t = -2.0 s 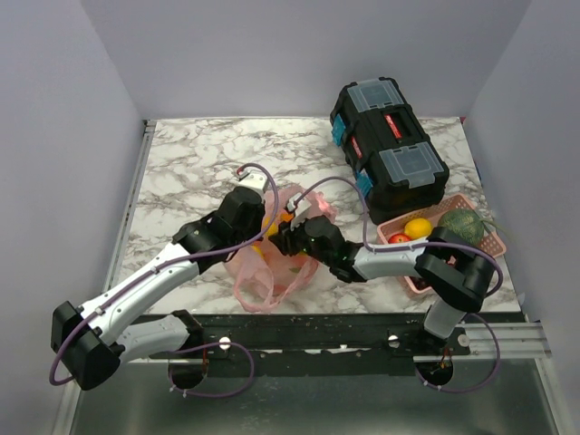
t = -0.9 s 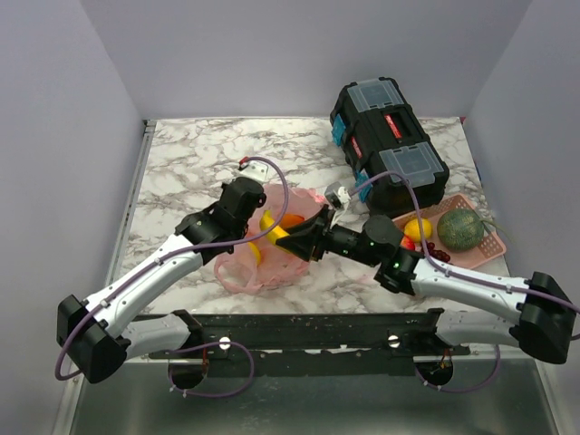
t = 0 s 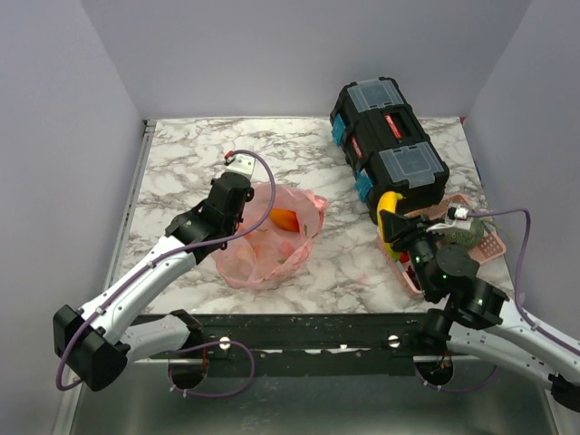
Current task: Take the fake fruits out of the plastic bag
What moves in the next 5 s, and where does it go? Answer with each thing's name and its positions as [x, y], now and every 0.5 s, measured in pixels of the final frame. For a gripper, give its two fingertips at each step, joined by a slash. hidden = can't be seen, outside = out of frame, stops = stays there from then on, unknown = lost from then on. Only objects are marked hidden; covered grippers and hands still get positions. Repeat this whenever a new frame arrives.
pink plastic bag: [268, 237] [269, 237] [270, 237] [270, 238] [270, 238] [270, 238] [274, 240] [279, 242] stops
yellow banana: [388, 225] hidden [413, 239] [417, 240] [421, 241] [424, 242] [426, 241] [428, 239] stops
robot's left gripper: [228, 198]/[229, 198] [231, 199]/[231, 199] [232, 199]/[232, 199] [232, 199]/[233, 199] [233, 199]/[234, 200] [234, 200]/[235, 200] [251, 205]/[251, 205] [263, 208]/[263, 209] stops
robot's right gripper: [383, 210]/[391, 212] [404, 223]/[412, 229] [406, 214]/[414, 219] [421, 209]/[427, 215] [414, 207]/[432, 223] [404, 203]/[422, 215] [372, 207]/[388, 209] [329, 221]/[338, 208] [272, 250]/[287, 237] [279, 237]/[298, 224] [273, 230]/[291, 217]

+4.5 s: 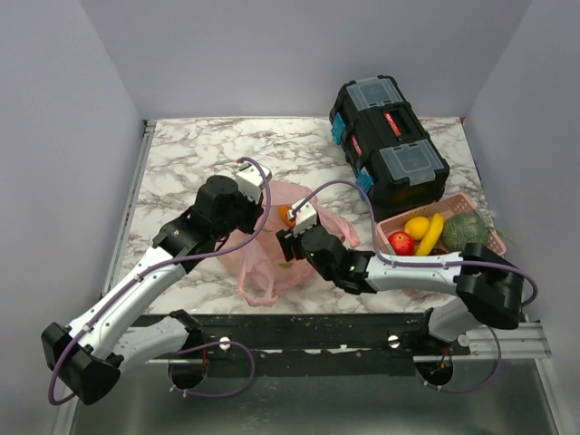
orange-red mango: [293, 217] hidden hidden hidden hidden [285, 219] [280, 227] [287, 232] [340, 211] [379, 207] hidden
robot's right gripper: [279, 237]/[298, 224] [273, 230]/[291, 216] [279, 218]/[299, 207] [284, 217]/[302, 207] [282, 214]/[295, 206] [280, 226]/[292, 219] [275, 235]/[287, 227] [287, 239]/[296, 230] [338, 210]/[352, 203] [373, 211]/[389, 214] [410, 216]/[424, 226]

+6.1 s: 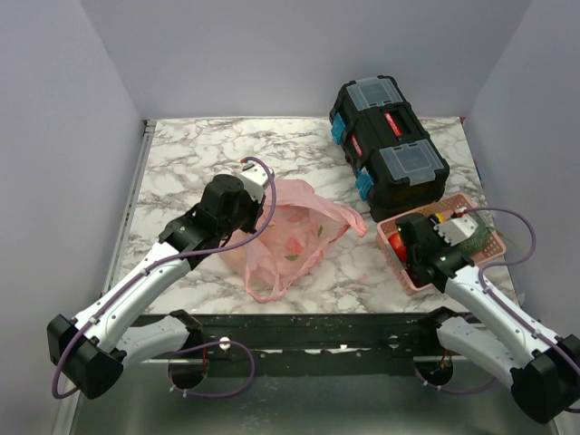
pink plastic bag: [281, 237] [281, 237] [285, 240] [295, 247] [288, 260] [282, 266] [283, 269] [281, 270] [283, 270] [285, 262] [286, 253]
robot's left gripper: [262, 210]/[262, 210] [262, 210]/[262, 210] [262, 210]/[263, 210] [277, 219]/[277, 220] [285, 227]/[285, 227] [274, 215]/[281, 222] [246, 205]/[276, 226] [215, 219]/[248, 237] [235, 241]/[247, 248] [253, 231]/[253, 231] [249, 233]/[250, 233]
robot's right gripper: [418, 232]/[429, 244] [416, 228]/[436, 249] [402, 207]/[426, 221] [360, 212]/[383, 213] [302, 244]/[317, 231] [294, 248]/[307, 228] [305, 237]/[330, 224] [307, 234]/[332, 221] [299, 222]/[321, 204] [257, 287]/[268, 259] [261, 272]/[277, 253]

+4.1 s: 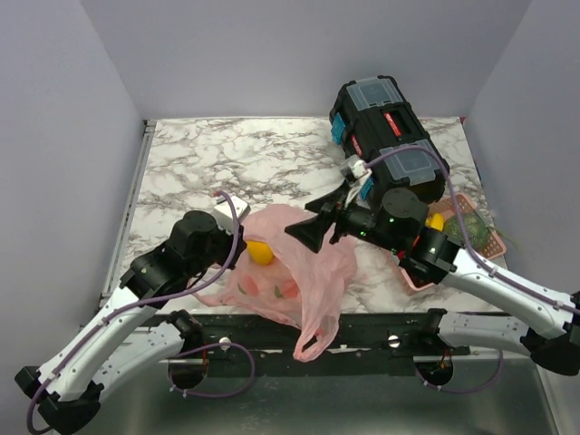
pink plastic bag: [284, 270] [285, 260] [286, 251] [285, 246] [285, 241] [285, 237] [284, 234] [283, 232] [288, 232] stops
yellow pear: [259, 251] [259, 249] [259, 248] hidden hidden hidden hidden hidden [270, 247] stops
robot's left gripper: [243, 241]/[246, 243] [253, 230]/[253, 230] [248, 236]/[249, 237] [252, 243]/[252, 243] [252, 242]/[253, 242] [251, 243]/[251, 243] [265, 245]/[265, 246] [269, 252]/[269, 252] [255, 240]/[256, 240] [249, 235]/[250, 236] [234, 210]/[235, 210]
robot's right gripper: [286, 229]/[304, 207] [255, 286]/[265, 261] [261, 265]/[279, 248] [252, 262]/[268, 246] [244, 261]/[260, 246] [235, 259]/[258, 237] [242, 253]/[268, 233] [257, 256]/[281, 240] [259, 247]/[280, 233] [250, 275]/[263, 255] [257, 273]/[266, 249]

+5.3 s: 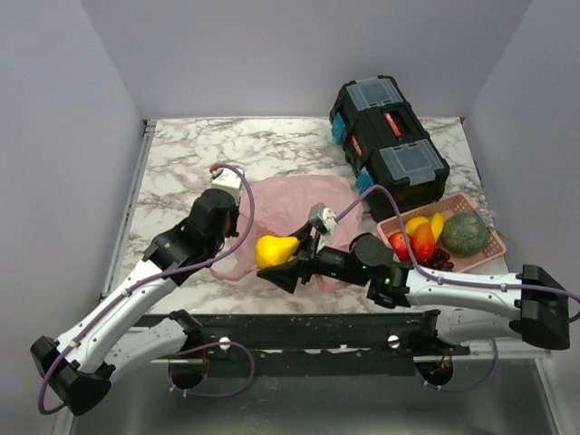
pink plastic bag: [292, 231] [294, 234] [295, 237] [264, 235] [229, 232] [231, 228] [232, 227] [245, 227] [251, 240] stops
yellow pear: [275, 250] [265, 251] [281, 202] [317, 203] [360, 209] [365, 216] [366, 216] [369, 215] [368, 215] [371, 217] hidden
robot's left gripper: [230, 210]/[230, 210] [244, 216]/[244, 216] [245, 217]/[245, 217] [205, 207]/[206, 207] [159, 209]/[163, 207] [145, 214]/[178, 199] [141, 216]/[178, 201] [188, 201]/[227, 206] [200, 235]/[234, 249] [198, 190]/[236, 203] [220, 191]/[254, 203]
robot's right gripper: [258, 271]/[267, 247] [247, 269]/[256, 249] [256, 216]/[270, 196] [277, 199]/[302, 184] [334, 212]/[358, 207] [339, 224]/[364, 222] [347, 219]/[372, 220] [349, 219]/[374, 219] [348, 219]/[373, 220] [353, 220]/[378, 225] [394, 216]/[414, 232]

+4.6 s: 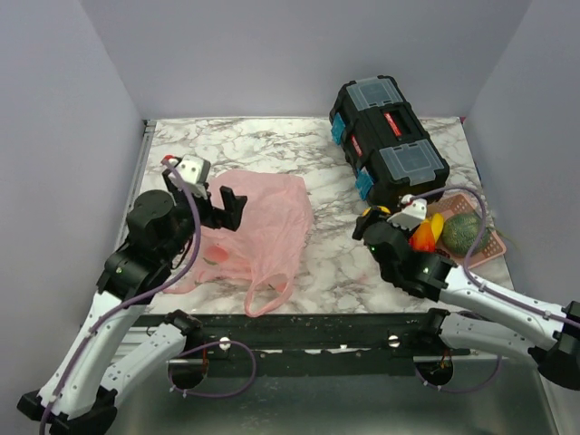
orange-red mango: [423, 241] [422, 241] [422, 241] [421, 236] [417, 233] [417, 233] [417, 232] stops
yellow pear: [377, 217] hidden hidden hidden hidden [448, 250] stops
green melon: [466, 233] [466, 233] [466, 233] [462, 224] [457, 219] [458, 222] stops
robot's left gripper: [210, 184]/[246, 196] [224, 192]/[257, 206] [231, 194]/[263, 212] [232, 195]/[264, 214] [234, 196]/[265, 214] [234, 196]/[265, 215] [235, 197]/[266, 215] [235, 197]/[266, 215] [228, 194]/[261, 211] [162, 185]/[200, 199] [137, 195]/[174, 205]
robot's right gripper: [362, 218]/[386, 226] [409, 217]/[425, 236] [429, 226]/[443, 248] [441, 235]/[449, 258] [434, 231]/[443, 254] [432, 228]/[444, 257] [432, 216]/[446, 244] [424, 200]/[441, 224] [414, 191]/[435, 207] [449, 179]/[478, 192] [467, 187]/[496, 201]

